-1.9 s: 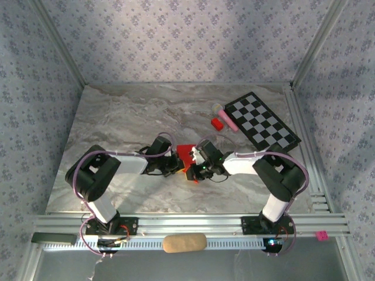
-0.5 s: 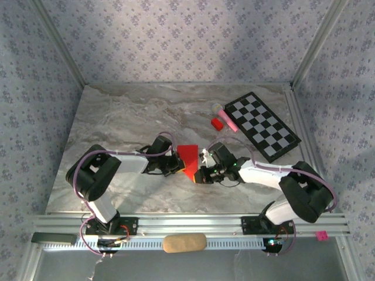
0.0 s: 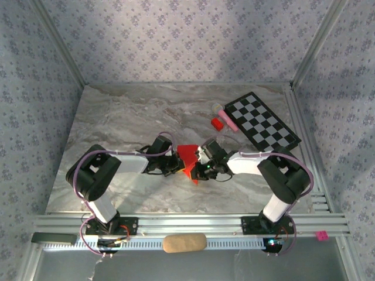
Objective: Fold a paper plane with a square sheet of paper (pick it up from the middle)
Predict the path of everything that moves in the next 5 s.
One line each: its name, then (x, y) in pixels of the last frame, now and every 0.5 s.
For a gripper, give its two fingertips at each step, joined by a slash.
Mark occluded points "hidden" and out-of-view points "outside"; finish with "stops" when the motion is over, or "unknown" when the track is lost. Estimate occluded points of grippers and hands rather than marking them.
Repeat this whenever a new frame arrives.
robot's left gripper: (184, 168)/(184, 168) (185, 165)/(186, 164) (188, 171)/(189, 171) (182, 168)/(182, 168) (175, 164)/(175, 164) (167, 160)/(168, 159) (179, 165)/(180, 165) stops
robot's right gripper: (191, 178)/(192, 178) (192, 179)/(192, 179) (192, 179)/(192, 179) (192, 178)/(192, 178) (191, 178)/(191, 178) (191, 178)/(191, 178) (191, 178)/(191, 178) (186, 173)/(187, 174) (184, 174)/(184, 174) (193, 181)/(193, 181) (196, 179)/(196, 179)

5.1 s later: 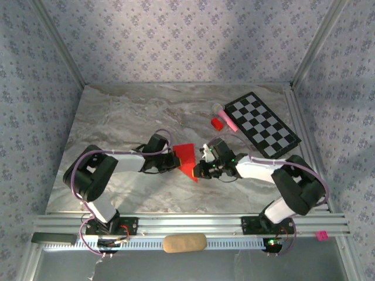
robot's left gripper: (180, 165)/(180, 165) (178, 162)/(179, 162) (187, 168)/(187, 168) (176, 162)/(177, 162) (167, 158)/(170, 156) (166, 159)/(170, 156) (166, 158)/(171, 155) (166, 158)/(171, 155) (167, 159)/(172, 156) (168, 158)/(175, 154) (174, 156)/(181, 150)
robot's right gripper: (193, 175)/(193, 175) (193, 177)/(193, 177) (193, 177)/(194, 177) (194, 177)/(194, 177) (196, 174)/(199, 174) (197, 164)/(202, 165) (197, 165)/(202, 166) (195, 165)/(199, 166) (195, 166)/(197, 166) (197, 165)/(197, 165) (196, 161)/(196, 161)

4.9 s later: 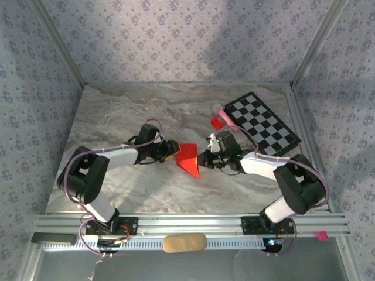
red paper sheet: (187, 158) (188, 158) (189, 158) (190, 158) (186, 157) (182, 155) (180, 155) stops
robot's left gripper: (173, 155)/(180, 150) (177, 156)/(182, 151) (179, 155)/(182, 152) (181, 153)/(181, 153) (177, 149)/(178, 149) (175, 148)/(175, 148) (174, 149)/(174, 149) (174, 149)/(174, 149) (174, 149)/(174, 149) (174, 150)/(175, 149) (172, 151)/(175, 148)
robot's right gripper: (196, 162)/(196, 162) (197, 161)/(197, 161) (197, 162)/(197, 162) (198, 162)/(198, 162) (201, 159)/(208, 159) (188, 169)/(194, 164) (185, 167)/(191, 162) (187, 167)/(190, 163) stops

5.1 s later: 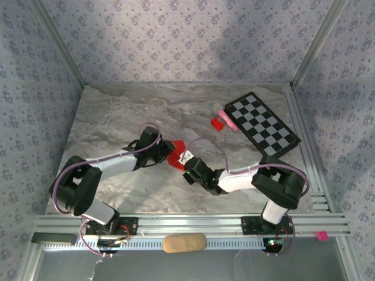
robot's left gripper: (171, 151)/(174, 148) (171, 150)/(172, 150) (171, 150)/(171, 149) (165, 153)/(172, 146) (162, 154)/(169, 146) (167, 150)/(168, 150) (176, 151)/(177, 151) (179, 150)/(179, 149) (180, 150)/(180, 149) (181, 150)/(182, 150) (176, 150)/(177, 149)

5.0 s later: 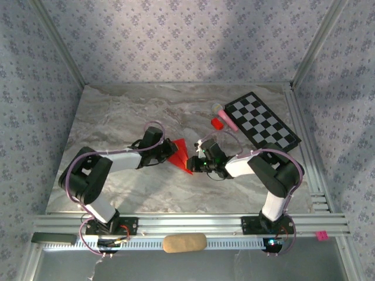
robot's left gripper: (176, 150)/(177, 149) (179, 151)/(179, 150) (181, 151)/(181, 151) (182, 151)/(183, 151) stops

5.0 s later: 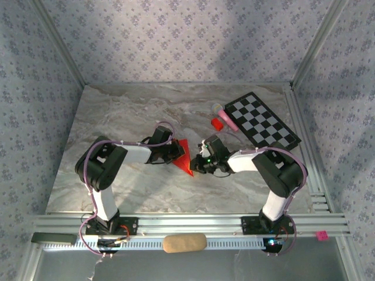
robot's right gripper: (189, 168)/(190, 169) (189, 169)/(191, 169) (191, 171)/(192, 171) (192, 173)/(193, 173) (192, 173)/(193, 174) (192, 174)/(193, 174) (193, 175)/(194, 175) (195, 176)/(197, 177) (189, 163)/(189, 163) (187, 168)/(187, 168) (189, 173)/(189, 173)

